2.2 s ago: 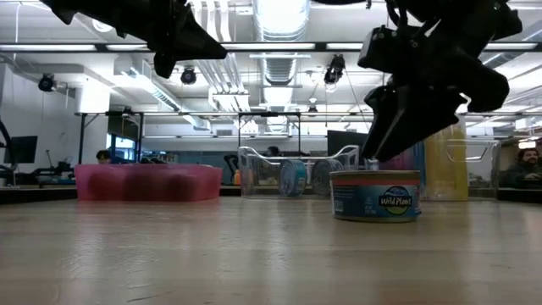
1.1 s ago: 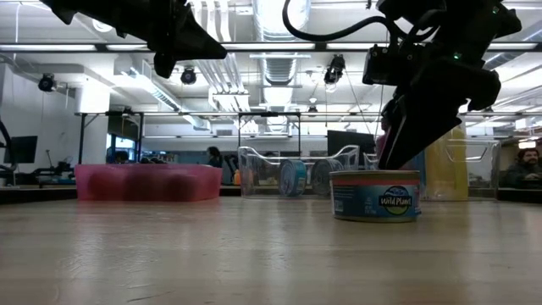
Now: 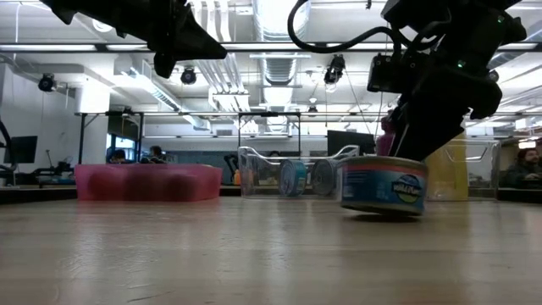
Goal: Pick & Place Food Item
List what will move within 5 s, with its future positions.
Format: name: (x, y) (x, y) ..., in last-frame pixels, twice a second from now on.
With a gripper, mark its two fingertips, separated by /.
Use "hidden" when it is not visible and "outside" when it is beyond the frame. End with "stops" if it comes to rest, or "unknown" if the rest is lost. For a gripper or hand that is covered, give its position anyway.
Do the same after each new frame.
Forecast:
Wild Planet tuna can: (383, 186) (387, 181) (385, 176) stops
robot's left gripper: (225, 53)/(225, 53) (225, 53)/(225, 53) (225, 53)/(225, 53) (225, 54)/(225, 53) (225, 54)/(225, 54) (225, 55)/(225, 54) (225, 54)/(225, 54) (225, 53)/(226, 53) (228, 46)/(228, 46) (228, 44)/(228, 44) (229, 38)/(229, 38)
robot's right gripper: (394, 177)/(387, 176) (394, 180)/(392, 180) (401, 187)/(399, 187) (401, 187)/(398, 186) (402, 163)/(401, 166) (401, 136)/(403, 142) (387, 101)/(393, 116) (380, 112)/(393, 121) (362, 115)/(379, 124) (366, 109)/(380, 115) (365, 108)/(379, 115)

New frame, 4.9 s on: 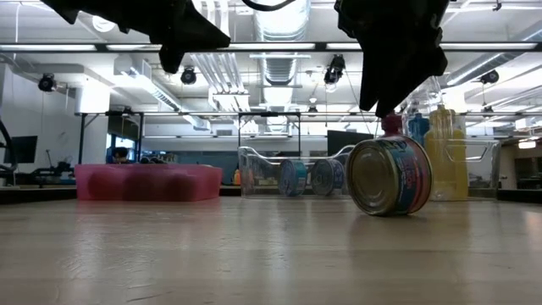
robot's left gripper: (229, 42)/(229, 41) (228, 33)/(228, 33) (228, 34)/(228, 33) (228, 34)/(228, 34) (228, 34)/(228, 34) (228, 34)/(228, 34) (228, 34)/(228, 34) (227, 35)/(227, 34) (227, 36)/(227, 35) (225, 36)/(225, 35) (193, 38)/(193, 38)
robot's right gripper: (365, 109)/(379, 115) (364, 108)/(378, 115) (361, 107)/(374, 114) (356, 105)/(369, 113) (354, 104)/(374, 115) (360, 106)/(395, 122) (362, 117)/(401, 130) (363, 132)/(402, 142) (362, 161)/(401, 164) (362, 166)/(402, 168) (362, 166)/(401, 168)

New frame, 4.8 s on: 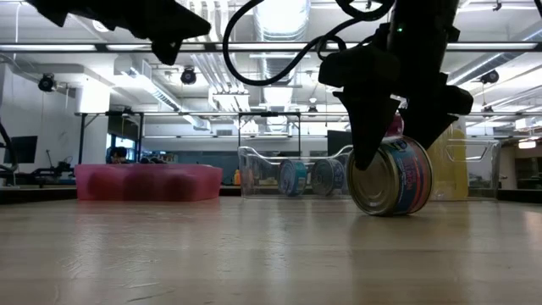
robot's left gripper: (211, 29)/(210, 29) (171, 40)/(171, 39) (144, 31)/(144, 31) (128, 25)/(127, 25) (119, 29)/(118, 28) (125, 65)/(124, 65) stops
robot's right gripper: (362, 166)/(401, 168) (362, 166)/(401, 168) (361, 166)/(401, 167) (361, 165)/(401, 167) (361, 165)/(400, 167) (358, 164)/(398, 167) (356, 164)/(396, 167) (354, 163)/(395, 167) (354, 164)/(393, 168) (357, 170)/(394, 173) (363, 170)/(385, 171)

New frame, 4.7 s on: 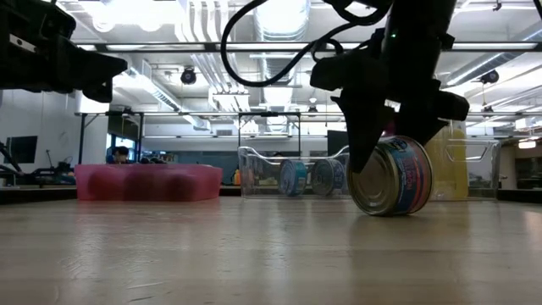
Wild Planet tuna can: (389, 175) (383, 171) (358, 141) (302, 97) (282, 108) (276, 135) (274, 152) (273, 168) (271, 178) stops
robot's right gripper: (357, 169)/(390, 172) (364, 170)/(384, 171) (339, 136)/(356, 137) (290, 91)/(301, 92) (274, 103)/(279, 103) (270, 139)/(273, 137) (270, 142)/(274, 140) (271, 148)/(275, 145) (269, 129)/(275, 126) (282, 64)/(287, 62) (337, 16)/(337, 16)

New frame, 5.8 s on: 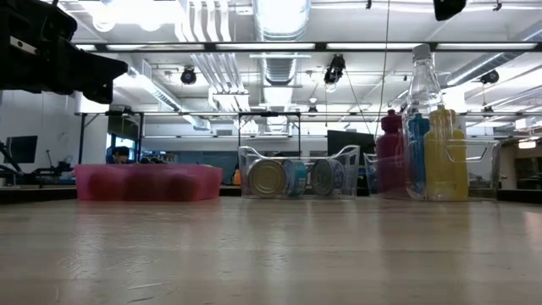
robot's right gripper: outside outside outside (435, 58)/(435, 58) (433, 70)/(433, 70) stops

